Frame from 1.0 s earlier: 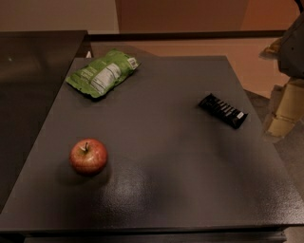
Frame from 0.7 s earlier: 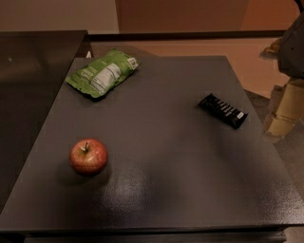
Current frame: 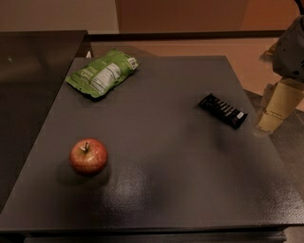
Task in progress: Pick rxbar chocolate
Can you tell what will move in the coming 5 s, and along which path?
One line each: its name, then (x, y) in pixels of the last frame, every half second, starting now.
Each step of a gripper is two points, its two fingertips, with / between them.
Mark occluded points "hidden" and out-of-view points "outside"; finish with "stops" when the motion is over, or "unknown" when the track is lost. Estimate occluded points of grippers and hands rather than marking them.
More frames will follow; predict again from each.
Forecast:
black chocolate RXBAR: (223, 111) (223, 111) (223, 111) (223, 111) (223, 111) (223, 111) (223, 111) (223, 111) (224, 112) (224, 107) (221, 97)
robot gripper: (259, 134)/(261, 59) (246, 135)/(260, 69) (236, 134)/(256, 75) (229, 132)/(251, 79) (224, 131)/(246, 81) (220, 131)/(243, 83) (218, 127)/(235, 92) (218, 121)/(227, 102) (222, 118)/(227, 105) (223, 113)/(228, 100) (220, 103)/(225, 91)

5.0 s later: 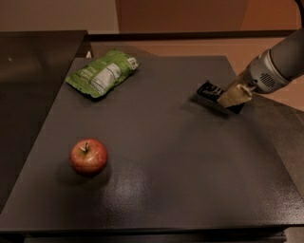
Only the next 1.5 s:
black chocolate RXBAR: (221, 97) (218, 84) (213, 71) (210, 63)
robot gripper: (220, 103)/(225, 91) (216, 91)/(221, 78) (212, 78)/(217, 65) (209, 70)/(214, 56)

